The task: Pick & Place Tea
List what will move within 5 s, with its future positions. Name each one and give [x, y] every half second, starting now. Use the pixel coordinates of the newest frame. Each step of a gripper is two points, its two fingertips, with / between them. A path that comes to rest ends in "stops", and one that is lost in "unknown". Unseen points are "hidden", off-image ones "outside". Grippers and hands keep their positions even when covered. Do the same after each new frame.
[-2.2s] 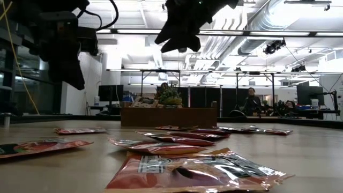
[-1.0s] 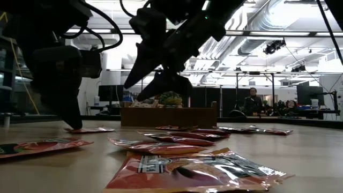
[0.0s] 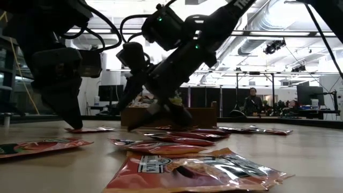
red tea packet: [89, 130] [91, 130] [94, 130] [97, 130] [101, 131] [105, 131] [106, 130] [108, 118] [139, 63] [170, 30] [179, 41]
robot's left gripper: [73, 137]/[73, 137] [74, 137]/[74, 136] [75, 136]/[75, 134] [79, 134]/[78, 132] [80, 133]/[80, 131] [80, 133]/[80, 131] [79, 133]/[79, 132] [76, 120]/[74, 112] [82, 96]/[83, 86] [89, 83]/[91, 72] [90, 82]/[92, 71]
robot's right gripper: [113, 115]/[127, 129] [106, 116]/[119, 130] [103, 115]/[117, 131] [108, 130]/[123, 144] [106, 135]/[119, 148] [120, 143]/[120, 143] [129, 128]/[129, 128] [131, 113]/[131, 113] [154, 46]/[154, 46] [187, 21]/[187, 21] [193, 29]/[193, 29]

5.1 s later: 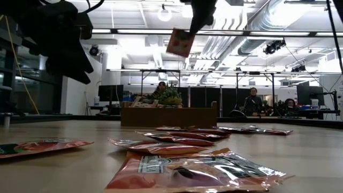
red tea packet: [181, 43] [169, 75] [171, 88] [174, 101] [174, 107] [172, 108] [172, 108] hidden hidden hidden hidden
robot's left gripper: [90, 82]/[93, 71] [91, 81]/[94, 71] [92, 81]/[95, 71] [91, 81]/[94, 71] [91, 82]/[94, 72] [91, 82]/[94, 73] [90, 83]/[93, 73] [88, 84]/[91, 74] [85, 76]/[87, 59] [63, 73]/[62, 43] [29, 84]/[43, 41]
robot's right gripper: [191, 35]/[191, 35] [179, 64]/[179, 64] [176, 76]/[176, 76] [181, 87]/[181, 87] [184, 101]/[184, 101] [180, 99]/[180, 99] [180, 98]/[180, 98] [179, 98]/[181, 99] [172, 61]/[174, 66] [172, 22]/[171, 31] [177, 19]/[177, 38]

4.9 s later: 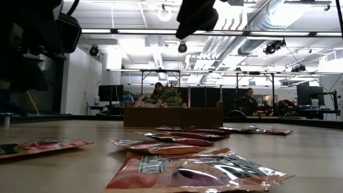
red tea packet: [39, 147] [39, 147] [35, 145] [33, 144] [35, 143] [36, 144] [36, 143] [36, 143] [37, 143] [40, 135] [44, 136]
robot's left gripper: [42, 87]/[54, 49] outside outside outside outside outside outside outside outside outside outside
robot's right gripper: [179, 23]/[178, 38] outside/[156, 3] outside [140, 25]/[144, 53] [113, 68]/[121, 93] [71, 104]/[84, 129] [70, 114]/[85, 138] [82, 132]/[99, 153] [73, 121]/[89, 146] [64, 130]/[77, 148] [79, 139]/[80, 140]

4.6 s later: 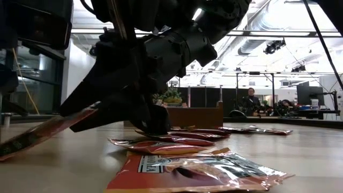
red tea packet: [41, 133] [45, 137] [93, 102] hidden hidden hidden hidden hidden hidden hidden hidden
robot's left gripper: outside [2, 164]/outside [31, 96]/[40, 85] [77, 54]/[92, 30] outside outside outside outside outside outside outside
robot's right gripper: [68, 134]/[77, 146] [83, 135]/[84, 135] [113, 92]/[114, 92] outside outside outside outside outside outside outside outside

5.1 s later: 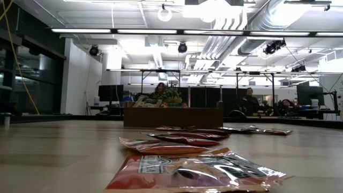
red tea packet: hidden hidden [170, 14] [177, 56] [182, 83] [178, 90] [176, 95] [178, 101] [176, 108] stops
robot's left gripper: outside outside outside [176, 51]/[176, 51] [184, 76]/[184, 76] [176, 82]/[176, 82] [175, 89]/[175, 89] [179, 94]/[179, 94] [179, 101]/[179, 101] stops

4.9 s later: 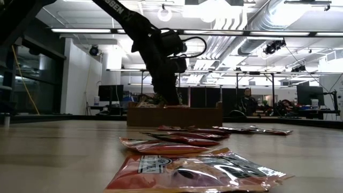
robot's left gripper: [177, 104]/[178, 102] [181, 90]/[182, 89] [175, 89]/[175, 88] [177, 87]/[177, 87] [176, 90]/[176, 90] [181, 104]/[181, 104] [177, 109]/[177, 109] [175, 109]/[175, 109] [172, 102]/[172, 102] [175, 97]/[175, 97] [173, 104]/[173, 104]

